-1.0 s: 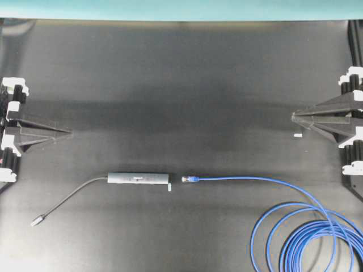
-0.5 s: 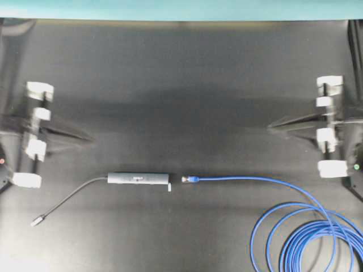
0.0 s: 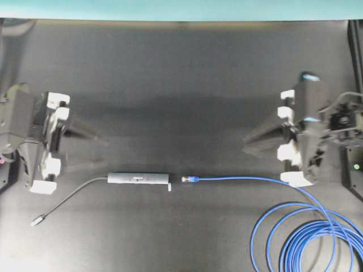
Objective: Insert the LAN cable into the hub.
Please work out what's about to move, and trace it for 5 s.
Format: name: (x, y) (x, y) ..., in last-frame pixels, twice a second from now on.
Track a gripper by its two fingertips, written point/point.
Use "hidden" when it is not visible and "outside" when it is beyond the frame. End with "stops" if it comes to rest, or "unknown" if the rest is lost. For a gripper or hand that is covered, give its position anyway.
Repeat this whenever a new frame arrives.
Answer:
grey USB hub: (138, 178) (138, 178) (138, 178) (138, 178) (138, 177) (135, 177) (131, 177) (129, 177) (131, 177) (134, 174) (136, 173)
blue LAN cable plug: (191, 179) (191, 179) (191, 179) (191, 179) (191, 179) (191, 179) (191, 179) (191, 179) (190, 179) (183, 178) (176, 175)
robot's left gripper: (117, 137)/(114, 159) (132, 149)/(127, 183) (142, 160)/(140, 190) (147, 166)/(145, 194) (143, 178)/(142, 190) (146, 174)/(145, 187) (143, 167)/(142, 181) (144, 170)/(143, 183) (145, 170)/(143, 184) (151, 167)/(150, 181) (153, 166)/(152, 180)
robot's right gripper: (243, 147)/(243, 134) (225, 164)/(225, 124) (220, 167)/(220, 127) (219, 167)/(221, 128) (220, 168)/(221, 129) (204, 187)/(204, 150) (194, 199)/(193, 166) (193, 195)/(193, 170) (193, 185)/(193, 177) (185, 182)/(185, 173) (178, 178)/(179, 168)

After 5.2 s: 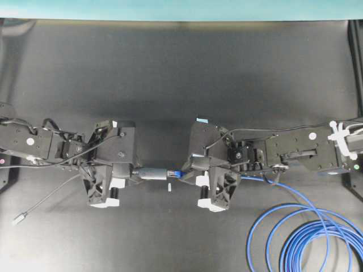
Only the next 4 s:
grey USB hub: (136, 173) (137, 172) (139, 173) stops
robot's left gripper: (153, 166)/(152, 180) (154, 165)/(153, 179) (155, 166)/(154, 180) (161, 167)/(159, 181) (162, 168)/(160, 181) (165, 166)/(163, 180) (165, 165)/(163, 179) (163, 165)/(161, 179) (160, 166)/(159, 179)
robot's right gripper: (176, 177)/(177, 168) (177, 178)/(178, 169) (175, 178)/(176, 169) (175, 180)/(175, 171) (172, 180)/(173, 171) (170, 179)/(171, 170) (174, 178)/(175, 168) (184, 192)/(188, 156) (197, 191)/(202, 156)

